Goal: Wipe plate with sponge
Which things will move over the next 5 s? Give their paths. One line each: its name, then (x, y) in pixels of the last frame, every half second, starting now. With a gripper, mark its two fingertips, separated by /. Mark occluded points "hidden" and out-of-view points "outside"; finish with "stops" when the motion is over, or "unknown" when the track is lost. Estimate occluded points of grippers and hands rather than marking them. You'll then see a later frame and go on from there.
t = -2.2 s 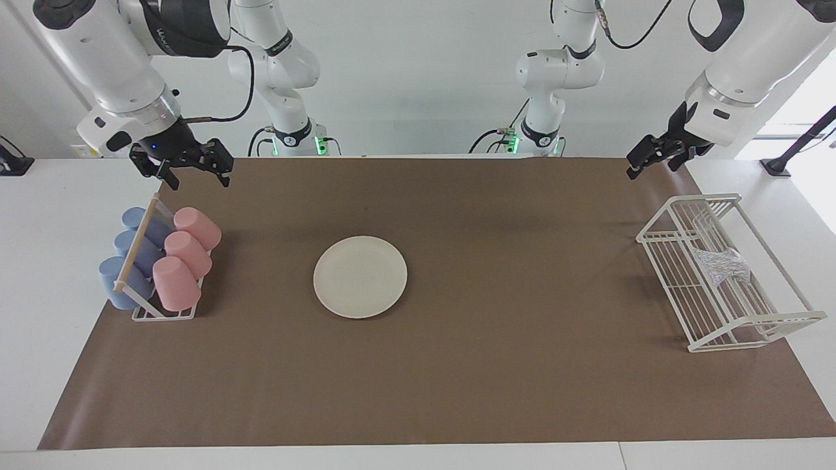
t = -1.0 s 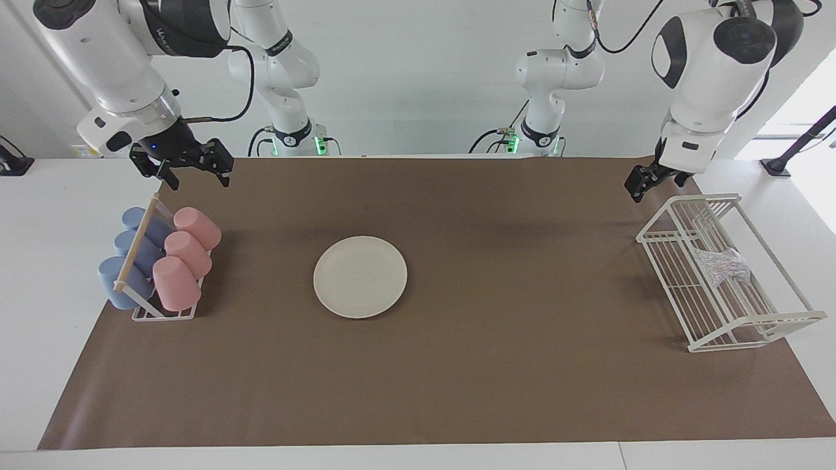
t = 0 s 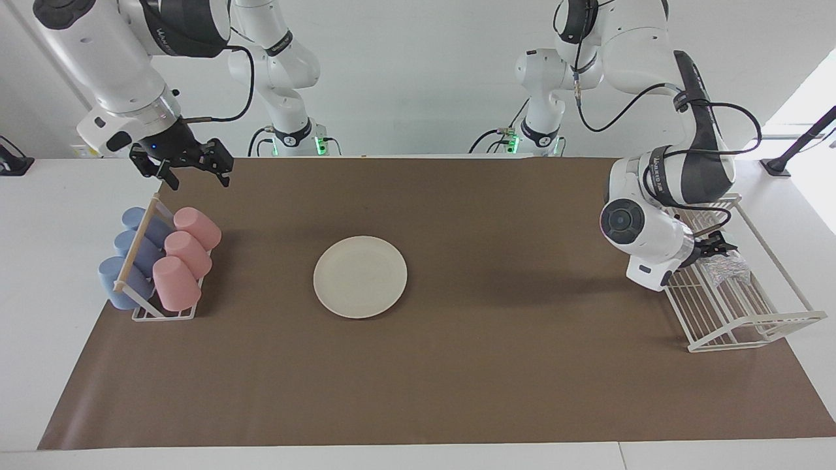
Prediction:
silver mesh sponge: (722, 266) (722, 266) (723, 266) (724, 266) (725, 266) hidden (580, 194) (523, 175) (475, 159) (440, 146) (432, 139)
robot's left gripper: (682, 267)/(726, 252) (697, 274)/(741, 258) (699, 277)/(741, 261) (717, 272)/(721, 270) (709, 267)/(711, 266) (640, 230)/(642, 229) (600, 192)/(601, 191) (543, 174)/(544, 174) (488, 157)/(488, 158) (453, 146)/(453, 147) (447, 140)/(447, 141)
robot's right gripper: (177, 186)/(225, 184) (177, 186)/(225, 184) (178, 186)/(225, 184) (178, 186)/(225, 184) (180, 184)/(226, 186) (192, 178)/(233, 189) (219, 169)/(247, 192) (253, 162)/(272, 190) (290, 151)/(301, 183) (349, 129)/(357, 161) (401, 124)/(406, 153)

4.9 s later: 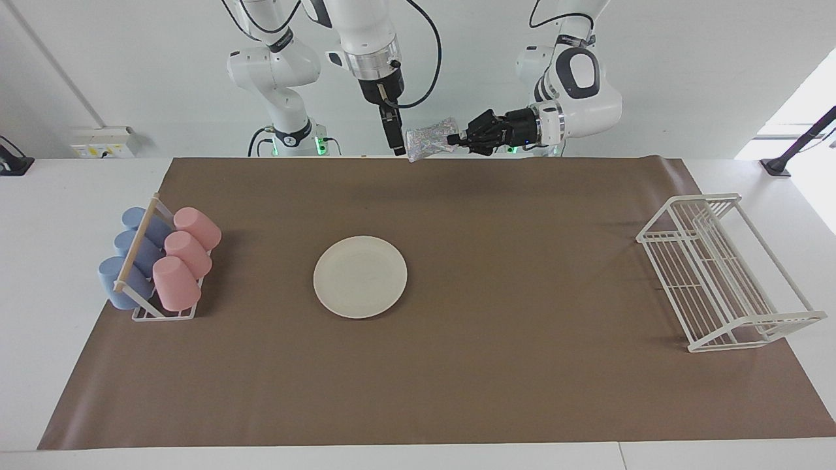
silver mesh sponge: (432, 140) (430, 138) (430, 138) (430, 138) (430, 137) (414, 151) (397, 201) (393, 249) (376, 266) (367, 272) (378, 268)
robot's left gripper: (450, 141)/(450, 142) (445, 140)/(445, 141) (445, 140)/(445, 141) (445, 140)/(445, 141) (445, 139)/(445, 140) (447, 130)/(448, 149) (467, 146)/(474, 166) (487, 163)/(504, 177) (518, 176)/(543, 186) (530, 181)/(559, 187) (533, 182)/(562, 187)
robot's right gripper: (395, 125)/(400, 155) (416, 123)/(421, 151) (420, 125)/(425, 152) (424, 133)/(429, 150) (428, 141)/(429, 145) (426, 144)/(427, 146) (389, 209)/(390, 211) (391, 253)/(391, 255) (379, 268)/(380, 270) (346, 282)/(347, 284) (374, 272)/(376, 275)

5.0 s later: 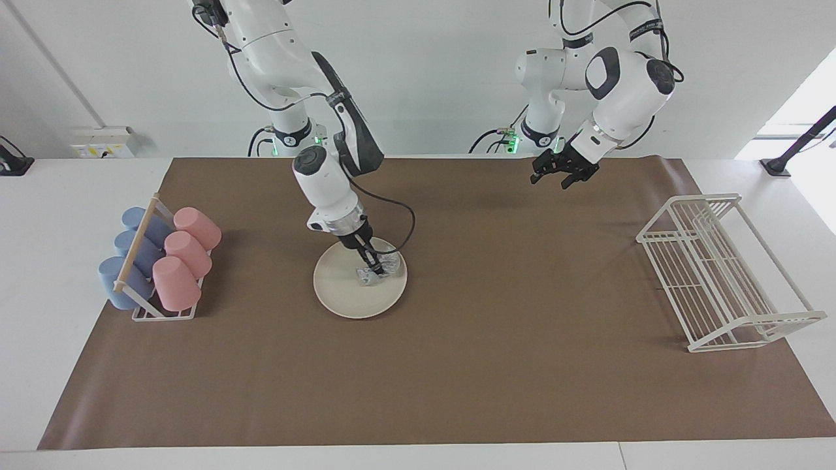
silver mesh sponge: (379, 268) (364, 274) (354, 279) (366, 272) (381, 251) (384, 187) (398, 140) (408, 138) stops
robot's left gripper: (533, 182)/(562, 187) (534, 182)/(563, 187) (535, 182)/(563, 187) (535, 183)/(563, 187) (535, 184)/(563, 188) (524, 180)/(548, 185) (509, 160)/(518, 171) (471, 130)/(477, 148) (426, 117)/(436, 138) (423, 123)/(433, 144) (419, 133)/(424, 143)
robot's right gripper: (378, 271)/(380, 273) (370, 275)/(372, 277) (345, 285)/(346, 287) (375, 273)/(376, 275) (382, 259)/(384, 262) (380, 179)/(381, 182) (399, 145)/(400, 148) (407, 145)/(407, 147) stops

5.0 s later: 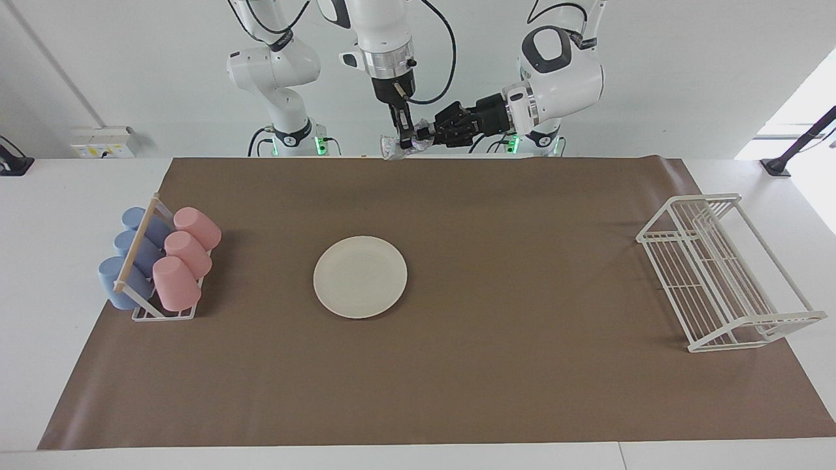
silver mesh sponge: (408, 140) (408, 142) (418, 150) (451, 170) (510, 188) (570, 194) (631, 195) (690, 207) (720, 241) (718, 256) (719, 257)
robot's left gripper: (419, 134)/(423, 142) (422, 138)/(423, 139) (425, 140)/(425, 142) (461, 166)/(462, 166) (514, 183)/(516, 183) (573, 189)/(575, 189) (625, 186)/(627, 185) (687, 196)/(690, 194) (711, 233)/(714, 231) (710, 252)/(712, 250) (711, 254)/(714, 252)
robot's right gripper: (406, 145)/(407, 148) (403, 143)/(407, 152) (344, 147)/(372, 167) (254, 175)/(295, 181) (223, 182)/(267, 182) (185, 188)/(232, 188) (189, 191)/(237, 190) (175, 187)/(222, 187) stops

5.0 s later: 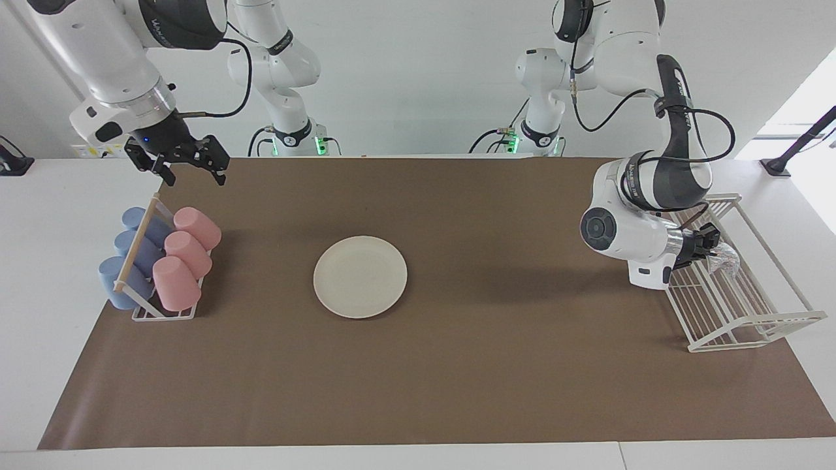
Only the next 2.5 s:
robot's left gripper: (711, 254)/(714, 252) (698, 262)/(725, 243) (683, 266)/(719, 240) (657, 249)/(694, 224) (648, 200)/(683, 182) (638, 163)/(678, 156)

